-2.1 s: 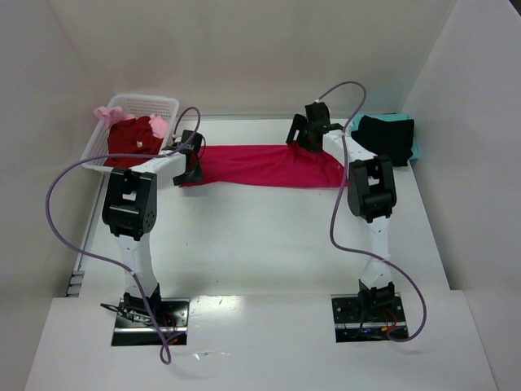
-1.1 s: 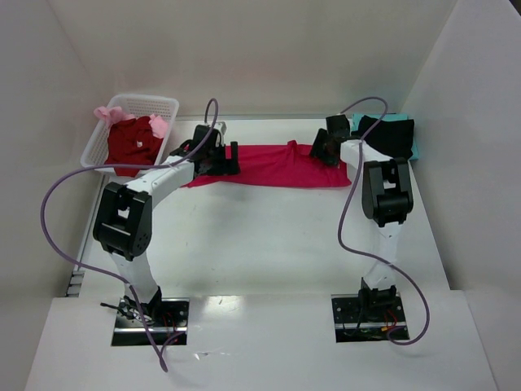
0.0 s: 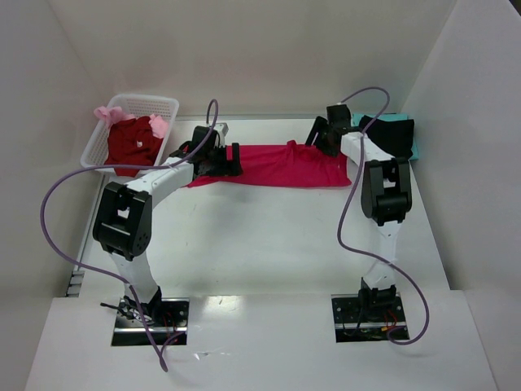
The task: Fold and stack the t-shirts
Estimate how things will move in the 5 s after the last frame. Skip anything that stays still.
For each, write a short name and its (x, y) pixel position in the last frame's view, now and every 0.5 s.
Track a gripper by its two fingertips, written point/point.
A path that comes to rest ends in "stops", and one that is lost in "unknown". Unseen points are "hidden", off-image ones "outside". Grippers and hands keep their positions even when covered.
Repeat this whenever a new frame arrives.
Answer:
robot's left gripper: (219, 172)/(242, 172) (219, 174)/(241, 174) (216, 175)/(239, 175) (215, 175)/(238, 175) (215, 175)/(238, 175) (196, 174)/(219, 169) (188, 184)/(211, 176) (181, 188)/(203, 180) (179, 188)/(198, 180) (178, 193)/(197, 186) (189, 189)/(195, 187)
robot's right gripper: (307, 145)/(322, 152) (305, 146)/(317, 153) (305, 157)/(313, 162) (311, 149)/(311, 149) (302, 135)/(317, 142) (319, 154)/(339, 163) (332, 179)/(352, 189) (340, 186)/(349, 190) (354, 189)/(354, 189) (351, 185)/(367, 195) (354, 186)/(365, 192)

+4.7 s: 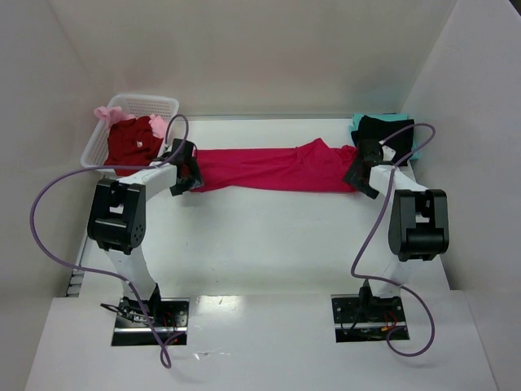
robot's left gripper: (182, 192)/(198, 186) (192, 189)/(192, 188) (188, 189)/(188, 189) (182, 193)/(182, 193) (181, 195)/(181, 195) (181, 195)/(181, 195) (180, 196)/(180, 196) (181, 203)/(181, 203) (173, 186)/(194, 181) (198, 163)/(218, 171) (209, 160)/(221, 176)
robot's right gripper: (351, 184)/(368, 194) (356, 192)/(359, 193) (363, 192)/(363, 192) (368, 190)/(371, 192) (353, 178)/(367, 186) (350, 189)/(354, 191) (357, 188)/(357, 188) (360, 191)/(360, 191) (353, 165)/(373, 176) (336, 151)/(358, 161) (338, 152)/(361, 162)

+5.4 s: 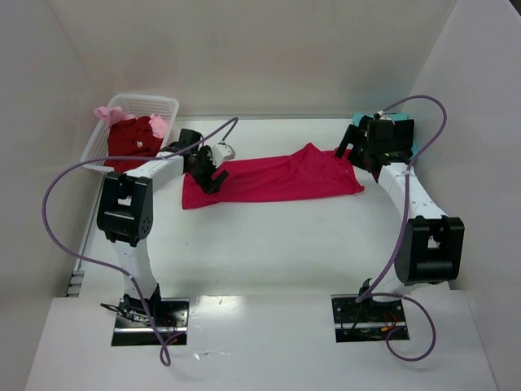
robot's left gripper: (207, 174)/(219, 190) (214, 177)/(224, 194) (218, 190)/(230, 206) (206, 179)/(222, 195) (205, 170)/(220, 185) (208, 180)/(221, 196) (209, 184)/(223, 200) (211, 186)/(225, 202) (211, 188)/(226, 203) (218, 196)/(233, 211) (224, 206)/(240, 219)
robot's right gripper: (337, 153)/(360, 163) (338, 153)/(361, 164) (339, 151)/(363, 161) (341, 150)/(365, 160) (341, 151)/(365, 162) (341, 152)/(364, 163) (339, 154)/(362, 164) (322, 168)/(344, 177) (315, 169)/(336, 178) (317, 170)/(338, 180) (314, 161)/(334, 171)

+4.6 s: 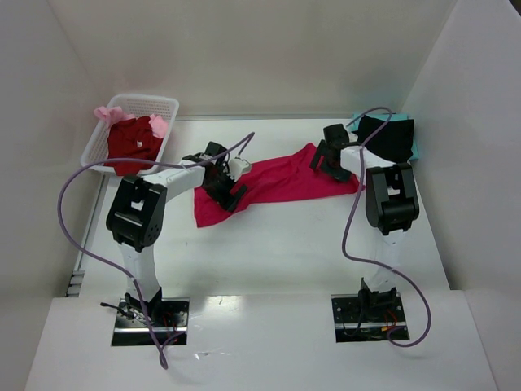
crimson t-shirt: (278, 182) (274, 188) (270, 194) (267, 204) (269, 209) (269, 209) (269, 209) (267, 206) (267, 202) stops
robot's left gripper: (219, 198)/(234, 212) (226, 209)/(243, 222) (240, 231)/(258, 244) (251, 256)/(270, 269) (253, 265)/(276, 276) (242, 249)/(269, 255) (241, 260)/(269, 262) (247, 263)/(274, 266) (254, 261)/(280, 265) (253, 250)/(281, 254) (229, 213)/(258, 210)
robot's right gripper: (317, 170)/(338, 180) (311, 157)/(332, 166) (295, 151)/(316, 159) (272, 143)/(293, 148) (271, 140)/(292, 145) (275, 128)/(298, 133) (268, 164)/(290, 167) (265, 158)/(287, 161) (258, 149)/(279, 151) (263, 141)/(286, 143) (285, 176)/(308, 180)

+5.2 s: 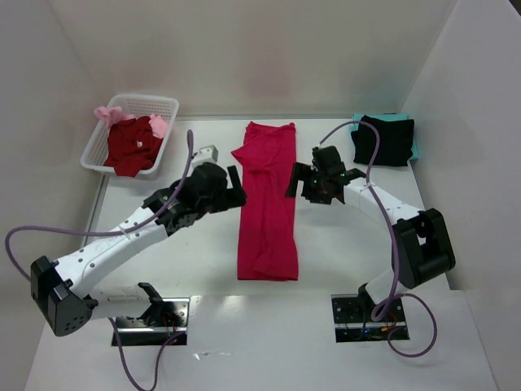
robot's left gripper: (217, 200)/(245, 194) (248, 226)/(271, 228) (261, 257)/(281, 261) (259, 264)/(273, 266) (263, 269)/(266, 270) (256, 269)/(272, 271) (265, 272)/(265, 272) (269, 273)/(269, 273) (260, 275)/(263, 275) (261, 260)/(281, 263) (276, 266)/(282, 269)
robot's right gripper: (286, 195)/(309, 200) (275, 178)/(297, 184) (269, 176)/(290, 181) (268, 177)/(288, 182) (269, 180)/(289, 184) (271, 179)/(292, 184) (272, 182)/(293, 186) (273, 182)/(294, 187) (272, 180)/(294, 185) (279, 174)/(285, 175) (288, 174)/(289, 174)

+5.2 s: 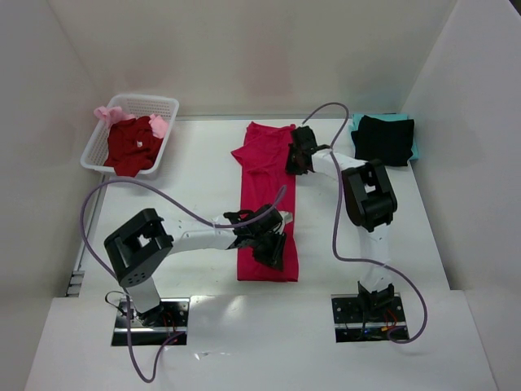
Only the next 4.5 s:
robot's left gripper: (277, 268)/(283, 269) (276, 275)/(281, 276) (276, 277)/(280, 278) (287, 245)/(300, 250) (272, 256)/(279, 258) (273, 260)/(278, 262) (275, 264)/(281, 265) (277, 267)/(282, 268) stops
robot's right gripper: (287, 172)/(288, 172) (288, 164)/(290, 164) (289, 161)/(292, 162) (293, 165)/(297, 165) (287, 174)/(288, 174) (289, 167)/(289, 168) (293, 164)/(295, 164) (306, 166)/(308, 167) (294, 188)/(294, 188) (295, 191)/(295, 191)

